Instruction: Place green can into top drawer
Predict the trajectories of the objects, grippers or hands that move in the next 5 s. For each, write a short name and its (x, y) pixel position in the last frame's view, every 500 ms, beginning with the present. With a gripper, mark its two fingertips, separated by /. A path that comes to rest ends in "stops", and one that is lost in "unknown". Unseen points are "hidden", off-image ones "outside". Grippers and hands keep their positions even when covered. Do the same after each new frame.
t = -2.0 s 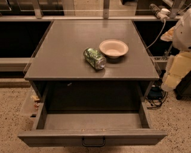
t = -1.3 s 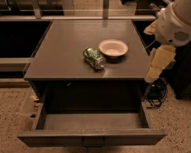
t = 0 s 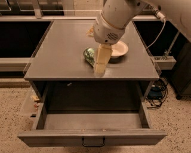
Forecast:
robot gripper: (98, 74)/(87, 34) (101, 72)/(92, 34) (104, 71)/(97, 33) (105, 69)/(99, 34) (100, 68)/(94, 36) (97, 69)/(90, 40) (95, 72)/(89, 45) (95, 72)/(89, 47) (94, 71)/(89, 48) (92, 70)/(89, 48) (92, 69)/(89, 48)

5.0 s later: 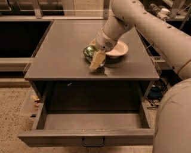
green can: (94, 56) (96, 58) (102, 62) (108, 76) (111, 93) (113, 97) (115, 101) (118, 108) (117, 111) (115, 110) (113, 110)
robot gripper: (92, 69)/(89, 48) (94, 70)/(91, 48) (99, 76)/(97, 51) (101, 92)/(103, 63) (103, 110)/(110, 79) (104, 113)/(112, 83) (104, 116)/(114, 88) (107, 120)/(118, 96) (107, 120)/(118, 101) (105, 118)/(116, 100) (104, 119)/(116, 100)

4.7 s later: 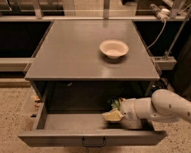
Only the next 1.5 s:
green can: (115, 109) (112, 111) (109, 113) (107, 114)
robot gripper: (104, 117)/(115, 100) (104, 120)/(116, 100) (103, 123)/(116, 100) (102, 126)/(117, 100)

